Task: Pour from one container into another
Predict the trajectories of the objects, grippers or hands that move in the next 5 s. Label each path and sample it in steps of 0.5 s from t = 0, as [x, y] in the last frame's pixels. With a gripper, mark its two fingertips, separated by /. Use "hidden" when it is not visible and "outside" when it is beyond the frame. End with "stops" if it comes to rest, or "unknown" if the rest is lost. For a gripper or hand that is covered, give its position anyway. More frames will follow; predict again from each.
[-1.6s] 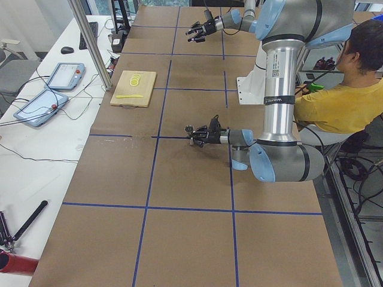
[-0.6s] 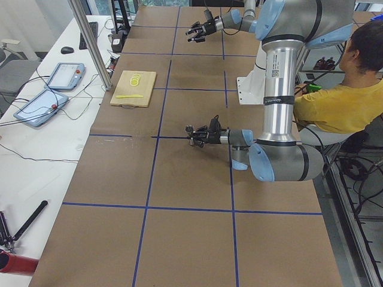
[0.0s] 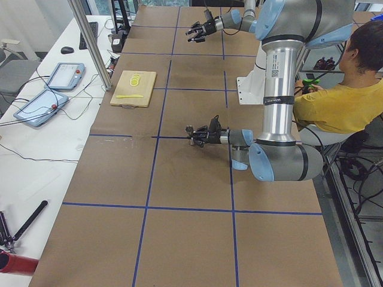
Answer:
robot's left gripper: [187, 137]/[188, 135] [187, 138]/[188, 135] [187, 138]/[189, 135] [187, 141]/[190, 132] [187, 140]/[191, 127] [186, 135]/[190, 122] [185, 129]/[190, 116] [179, 120]/[185, 107] [162, 120]/[173, 112] [143, 139]/[159, 133] [133, 162]/[151, 155]

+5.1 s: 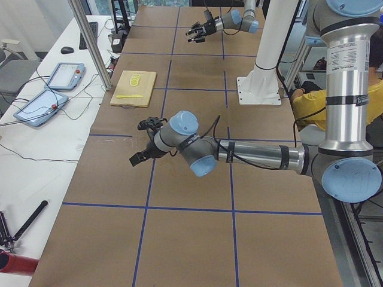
small clear glass cup: [191, 36] [191, 37] [191, 37] [191, 38] [192, 41] [194, 44] [195, 46] [197, 47] stops
robot's left gripper: [127, 166]/[145, 160] [99, 179]/[121, 174] [119, 212]/[138, 196] [156, 210]/[164, 188] [158, 206]/[164, 184] [155, 204]/[162, 183] stops
robot's right gripper: [187, 41]/[185, 36] [187, 42]/[185, 36] [187, 42]/[186, 36] [187, 42]/[186, 36] [189, 45]/[187, 40] [190, 49]/[189, 44] [192, 50]/[191, 46] [193, 51]/[192, 47] [194, 52]/[193, 48] stops

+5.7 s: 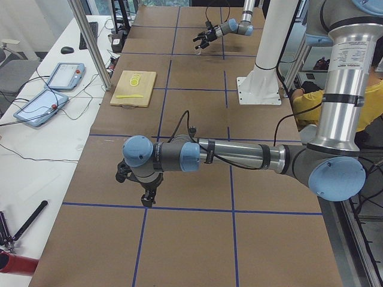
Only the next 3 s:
robot's left gripper: [153, 202]/[161, 181] [153, 202]/[161, 181] [153, 202]/[160, 181] [153, 203]/[161, 182] [154, 203]/[161, 182] [148, 199]/[157, 179] [137, 201]/[148, 181]
robot's right gripper: [194, 49]/[192, 42] [186, 43]/[184, 36] [180, 31]/[178, 24] [183, 12]/[182, 6] [190, 7]/[190, 2] [193, 7]/[193, 2] [193, 8]/[194, 3]

